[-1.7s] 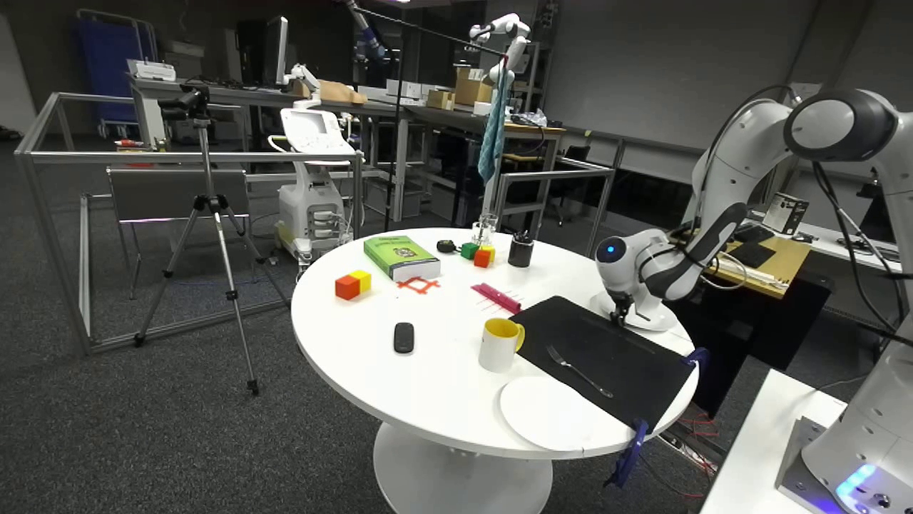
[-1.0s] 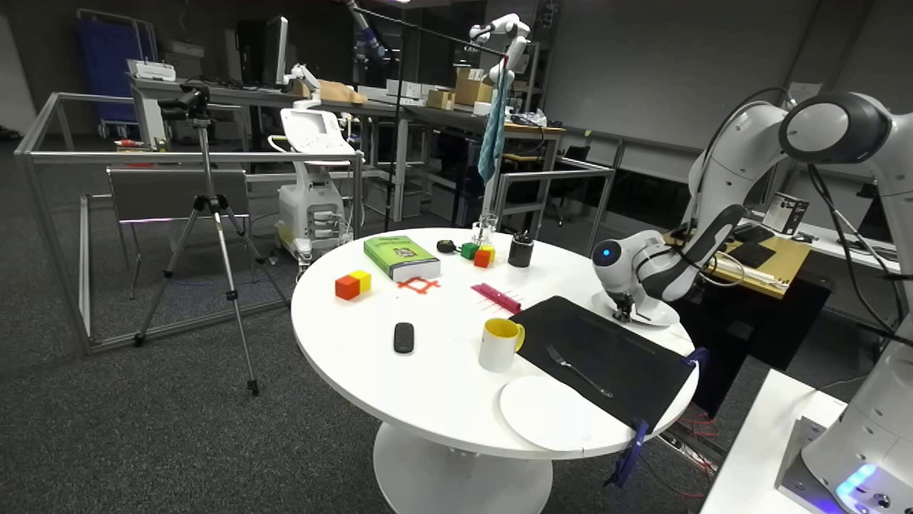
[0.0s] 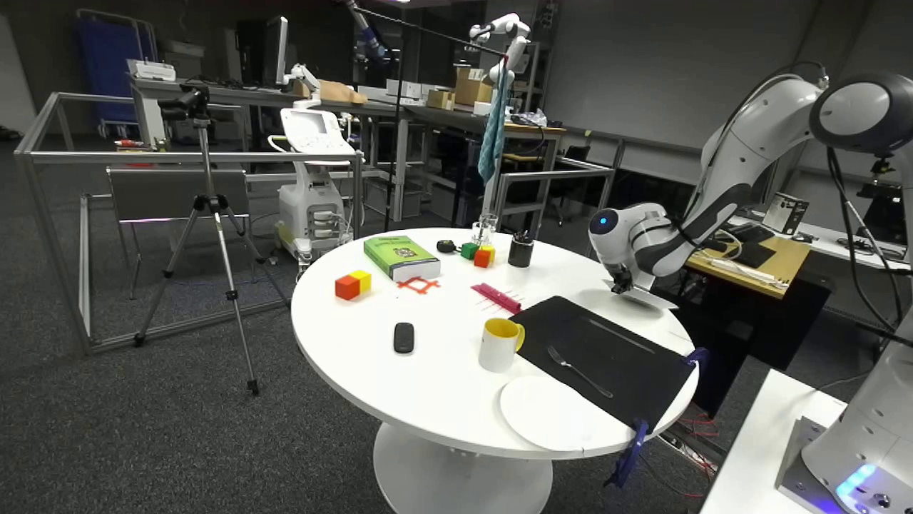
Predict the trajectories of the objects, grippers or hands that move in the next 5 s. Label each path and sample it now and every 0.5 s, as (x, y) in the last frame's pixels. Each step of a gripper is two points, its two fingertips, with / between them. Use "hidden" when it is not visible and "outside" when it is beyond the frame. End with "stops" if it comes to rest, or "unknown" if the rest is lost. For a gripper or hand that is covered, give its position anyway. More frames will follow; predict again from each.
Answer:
white plate: (641, 294) (635, 285) (619, 277) (601, 281) (593, 287) (593, 287) (590, 294) (584, 305) (582, 308) (584, 310) (588, 315)
gripper: (628, 287)/(628, 288) (624, 278)/(624, 279) (609, 272)/(609, 273) (591, 275)/(591, 276) (584, 283)/(584, 284) (585, 283)/(584, 284) (582, 290)/(582, 291) (575, 304)/(575, 305) (575, 304)/(575, 306) (581, 306)/(581, 307) (591, 308)/(591, 310)

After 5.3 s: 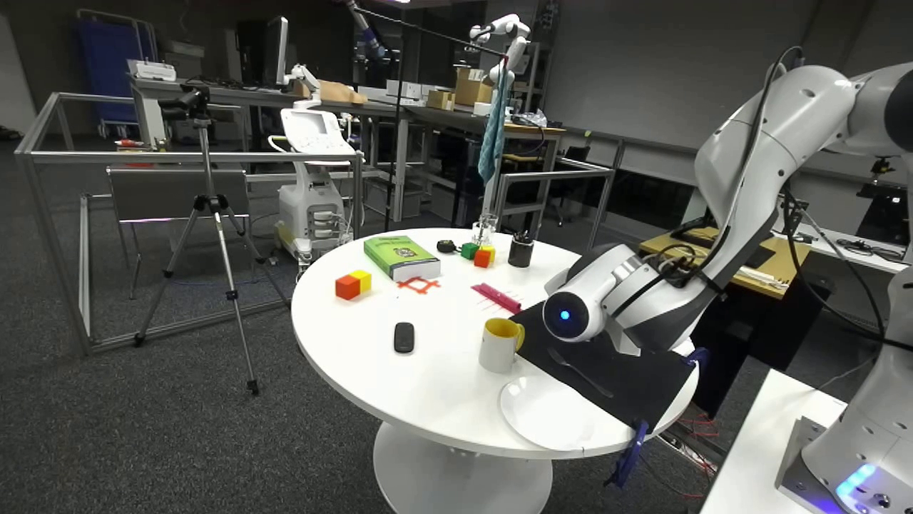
white plate: (589, 317) (592, 322) (594, 331) (596, 339) stops
gripper: (596, 311)/(595, 313) (594, 318)/(594, 319) (594, 336)/(594, 337) (597, 351)/(597, 352) (595, 353)/(595, 354) (597, 354)/(597, 356) (597, 355)/(597, 356) (596, 355)/(596, 356) (597, 345)/(594, 362) (597, 335)/(591, 370) (592, 332)/(586, 369)

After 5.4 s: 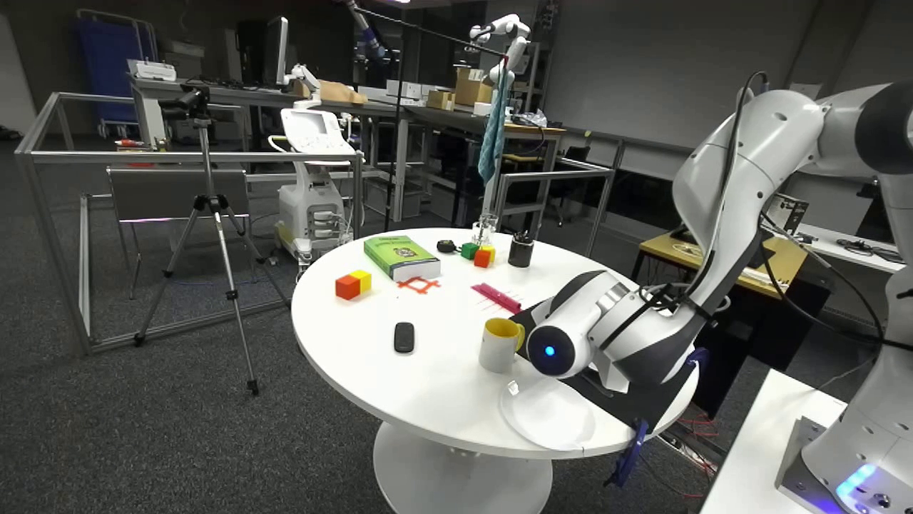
gripper: (587, 320)/(580, 358) (584, 320)/(575, 359) (581, 322)/(571, 360) (573, 333)/(559, 368) (575, 337)/(555, 366) (577, 335)/(558, 359) (577, 336)/(561, 357) (580, 338)/(569, 355) (574, 337)/(568, 351) (562, 335)/(559, 346) (560, 338)/(562, 343)

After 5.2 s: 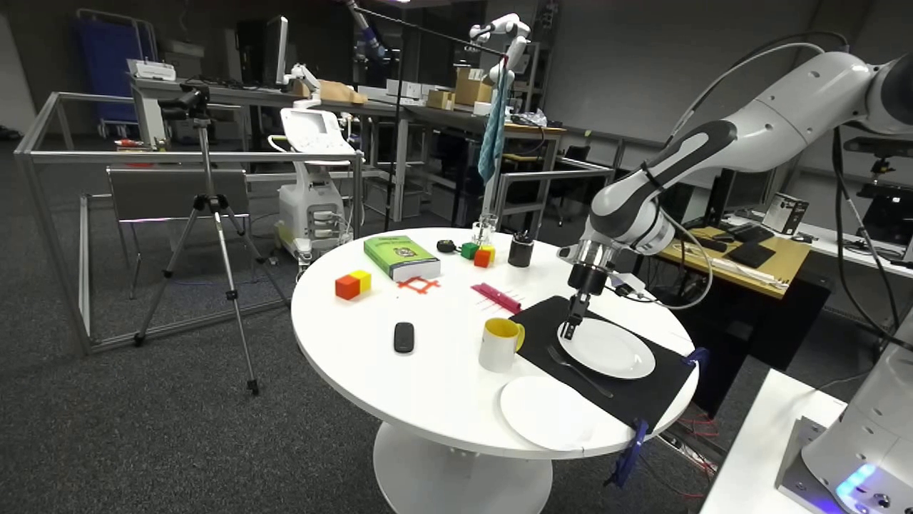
gripper: (564, 339)/(566, 342) (565, 340)/(567, 343) (565, 340)/(567, 344) (563, 342)/(564, 344) (564, 346)/(565, 347) (567, 350)/(569, 350) (566, 356)/(570, 356) (566, 367)/(571, 368) (565, 373)/(570, 375) stops

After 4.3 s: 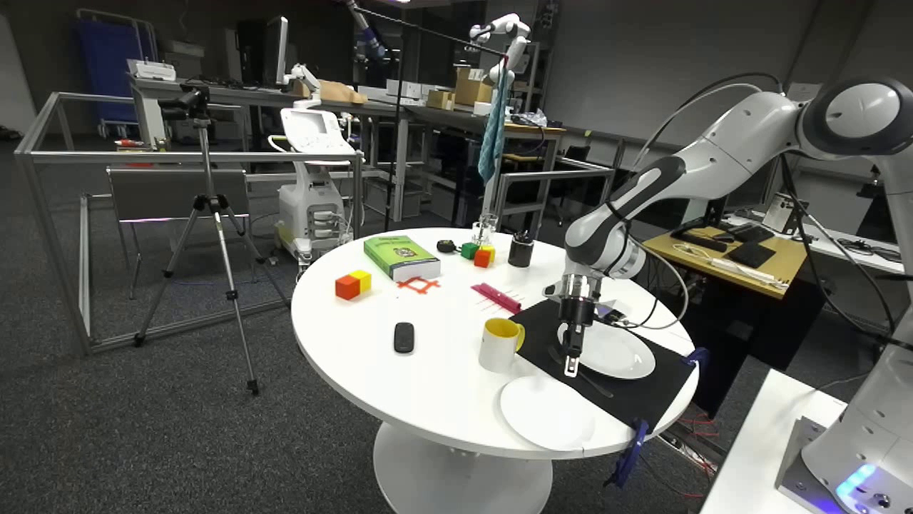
gripper: (565, 376)/(570, 377) (564, 379)/(570, 378) (562, 383)/(568, 383) (561, 385)/(568, 384) (560, 387)/(566, 385) (559, 388)/(566, 386) (559, 395)/(563, 393) (553, 379)/(554, 379) (550, 365)/(550, 365) stops

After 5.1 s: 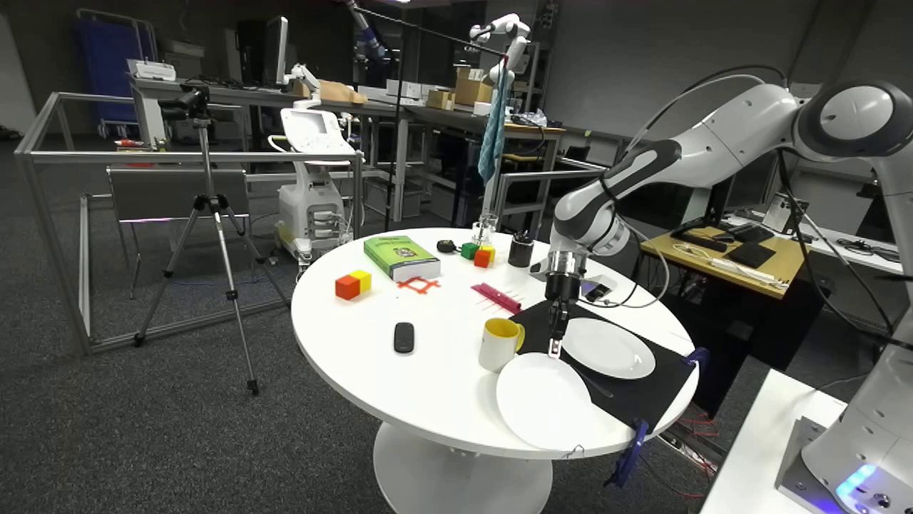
white plate: (545, 401) (555, 401) (565, 401) (575, 401) (578, 405) (582, 410) (583, 413) (580, 415) (578, 416) stops
gripper: (554, 358)/(554, 358) (570, 363)/(570, 363) (579, 364)/(579, 364) (582, 361)/(583, 361) (584, 367)/(584, 367) (587, 375)/(587, 375) (587, 376)/(587, 376) (583, 377)/(583, 377) (577, 380)/(578, 380) (574, 382)/(574, 382) (570, 382)/(571, 382)

